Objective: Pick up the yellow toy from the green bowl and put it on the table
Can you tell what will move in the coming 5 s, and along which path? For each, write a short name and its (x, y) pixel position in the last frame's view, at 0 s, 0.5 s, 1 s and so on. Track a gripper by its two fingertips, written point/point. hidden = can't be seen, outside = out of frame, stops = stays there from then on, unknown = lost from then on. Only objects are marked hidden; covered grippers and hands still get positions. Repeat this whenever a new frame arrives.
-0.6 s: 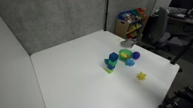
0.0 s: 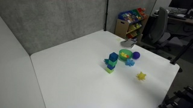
gripper: outside/(192, 16) (191, 13)/(179, 17) (174, 19)/(163, 20) (162, 25)/(153, 26) (152, 33)/(143, 34) (141, 38)/(134, 40) (134, 44)/(128, 46) (131, 50)/(125, 52) (130, 54)/(123, 55) (127, 55)/(121, 56) (124, 55)/(122, 55)

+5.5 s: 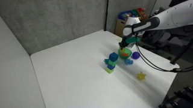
yellow toy duck: (122, 50) (119, 45) (117, 41) (120, 45) (126, 54) (130, 62) (132, 67) (131, 68) stops
gripper: (123, 49)/(122, 50) (121, 42)/(119, 42) (116, 38)/(115, 38) (120, 42)/(118, 43) (127, 54)/(126, 54) (133, 61)/(131, 63) (137, 57)/(131, 60) (138, 46)/(132, 49) (142, 37)/(136, 41) (152, 28)/(144, 32) (156, 22)/(147, 26)

